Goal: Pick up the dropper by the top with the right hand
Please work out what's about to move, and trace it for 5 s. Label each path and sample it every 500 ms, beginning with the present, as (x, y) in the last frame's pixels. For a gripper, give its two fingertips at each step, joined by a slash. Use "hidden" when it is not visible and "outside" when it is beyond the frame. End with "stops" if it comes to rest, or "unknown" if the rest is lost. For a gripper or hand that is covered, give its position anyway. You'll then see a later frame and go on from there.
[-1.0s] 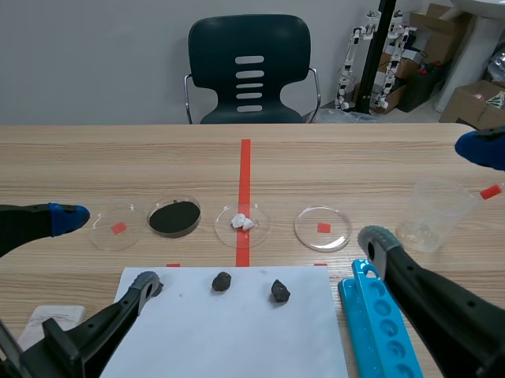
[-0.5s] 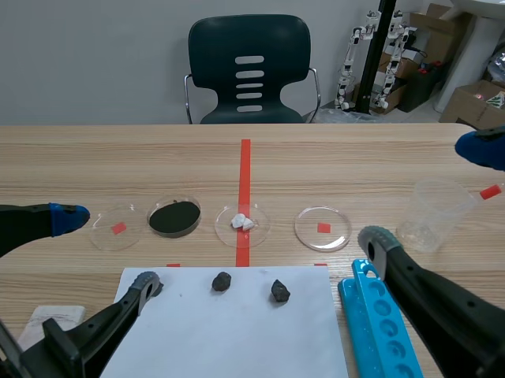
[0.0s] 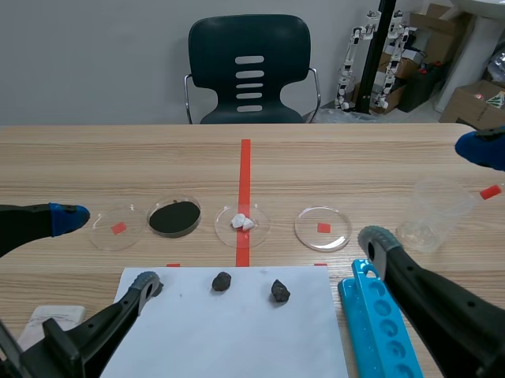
left gripper: (87, 214)/(151, 276) (87, 214)/(151, 276) (87, 214)/(151, 276) (87, 214)/(151, 276) (87, 214)/(151, 276) (87, 214)/(151, 276) (87, 214)/(151, 276) (87, 214)/(151, 276) (87, 214)/(151, 276) (85, 234)/(146, 296) (82, 264)/(140, 324)
right gripper: (369, 232)/(458, 146) (407, 233)/(503, 158) outside outside outside outside outside outside outside outside outside

